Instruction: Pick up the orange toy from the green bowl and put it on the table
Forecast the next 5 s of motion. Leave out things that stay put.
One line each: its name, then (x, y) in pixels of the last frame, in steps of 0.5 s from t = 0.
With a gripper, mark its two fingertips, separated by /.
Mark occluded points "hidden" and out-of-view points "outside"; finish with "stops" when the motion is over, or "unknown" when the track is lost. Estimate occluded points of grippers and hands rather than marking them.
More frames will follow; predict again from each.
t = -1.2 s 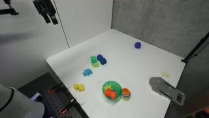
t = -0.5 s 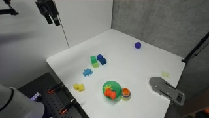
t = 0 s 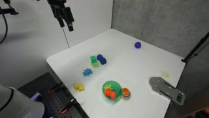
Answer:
gripper: (71, 32)/(64, 28) (86, 46)/(77, 40) (99, 65)/(89, 57) (109, 78)/(99, 70) (110, 78)/(100, 71) (114, 84)/(104, 77) (114, 95)/(104, 87) (116, 99)/(105, 92) (117, 99)/(107, 92) (117, 97)/(109, 89) (116, 99)/(108, 90)

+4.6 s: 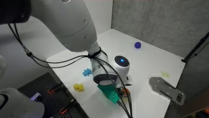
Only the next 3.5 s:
orange toy: (110, 94) hidden hidden hidden (109, 80) (105, 80) (102, 79) (100, 79)
gripper: (117, 97)/(108, 89) (116, 98)/(109, 90) (115, 97)/(112, 93) (116, 92)/(112, 88) (110, 77)/(107, 74) (107, 76)/(99, 69) (107, 75)/(100, 67) (106, 69)/(99, 62)

